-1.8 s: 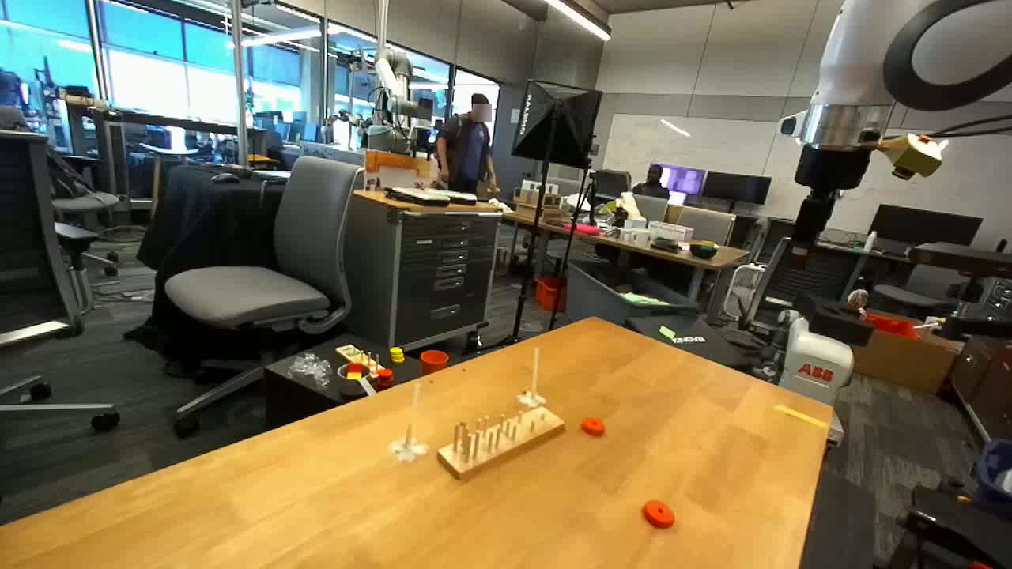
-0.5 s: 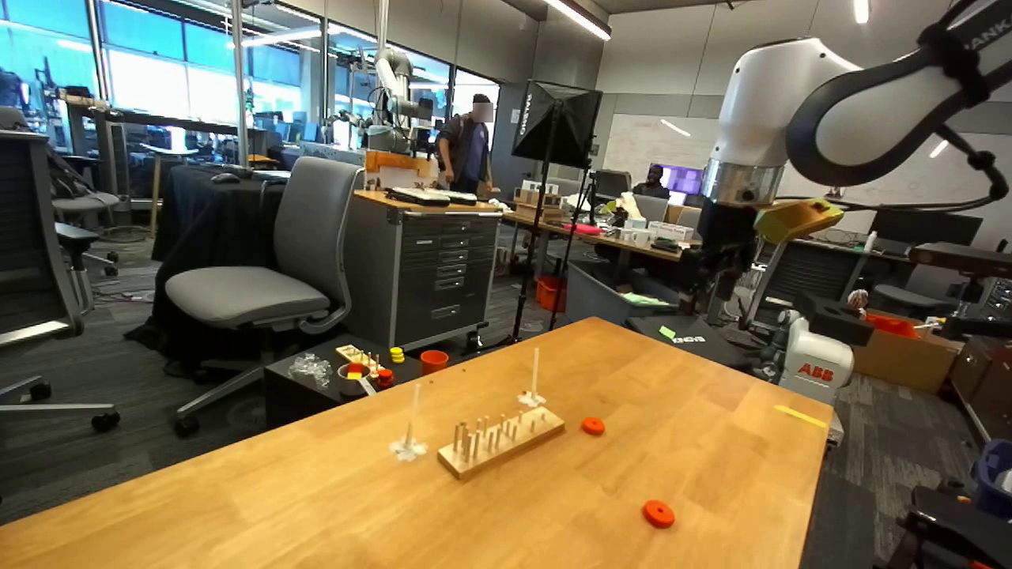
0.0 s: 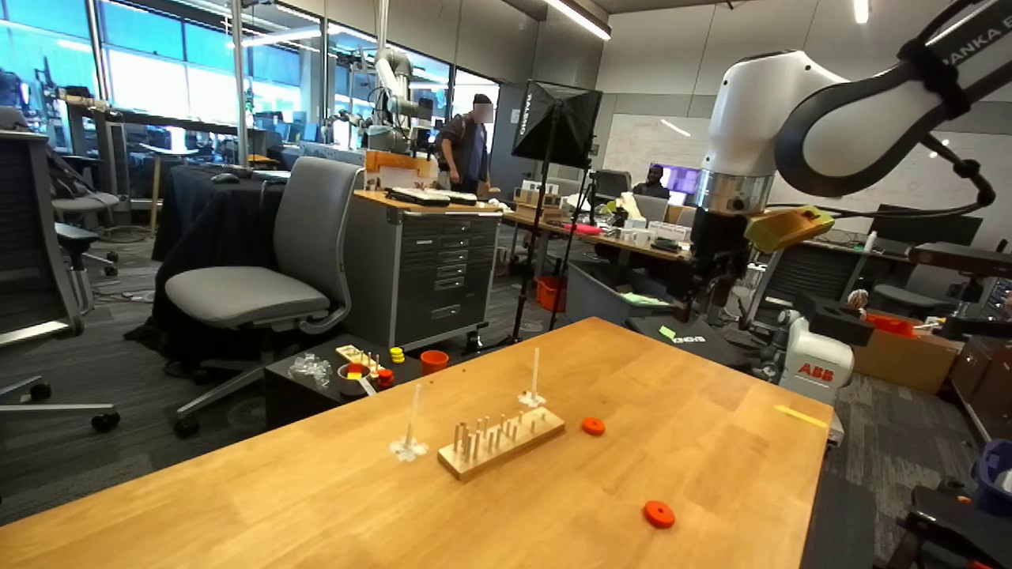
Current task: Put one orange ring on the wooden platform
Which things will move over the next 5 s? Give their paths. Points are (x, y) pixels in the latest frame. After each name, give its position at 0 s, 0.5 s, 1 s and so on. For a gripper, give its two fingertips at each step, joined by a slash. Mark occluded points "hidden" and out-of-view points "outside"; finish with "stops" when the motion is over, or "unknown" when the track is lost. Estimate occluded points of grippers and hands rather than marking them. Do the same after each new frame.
gripper: (716, 304)/(681, 320) (700, 324)/(673, 346) (669, 351)/(658, 380) (641, 380)/(625, 408) (630, 385)/(609, 409) (596, 421)/(569, 433) (601, 419)/(572, 427) (601, 417)/(571, 426) (607, 414)/(578, 423) (603, 405)/(569, 409) (617, 418)/(577, 421)

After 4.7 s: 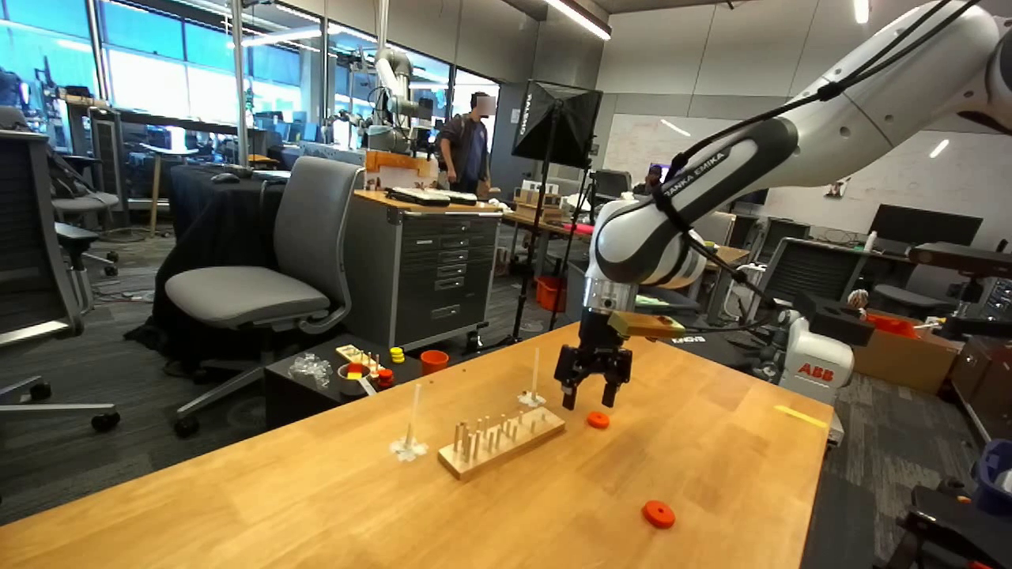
orange ring: (598, 420) (598, 420) (599, 420) (598, 423) (596, 427) (577, 425) (557, 421) (533, 405) (529, 403) (529, 409) (525, 415)
gripper: (606, 406)/(570, 410) (618, 422)/(577, 424) (612, 422)/(578, 423) (606, 422)/(587, 423) (605, 426)/(585, 428) (588, 428)/(569, 430) (564, 421)/(544, 422) (540, 405)/(518, 405) (539, 401)/(516, 400) (540, 410)/(517, 410) (536, 416)/(513, 416)

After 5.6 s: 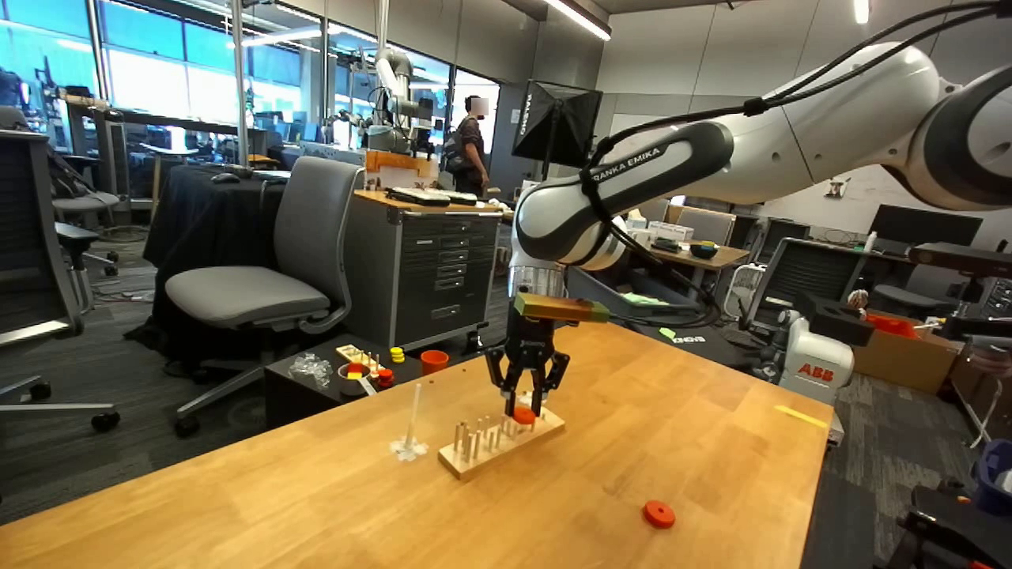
orange ring: (523, 416) (526, 415) (528, 415) (531, 415) (536, 419) (541, 422) (543, 426) (542, 434) (540, 443) stops
gripper: (535, 416)/(512, 416) (540, 415)/(517, 415) (541, 414)/(519, 414) (541, 416)/(518, 416) (546, 419)/(524, 420) (553, 423)/(531, 424) (554, 426)/(531, 428) (552, 435)/(530, 438) (558, 436)/(525, 440) (560, 420)/(513, 424) (551, 388)/(507, 388)

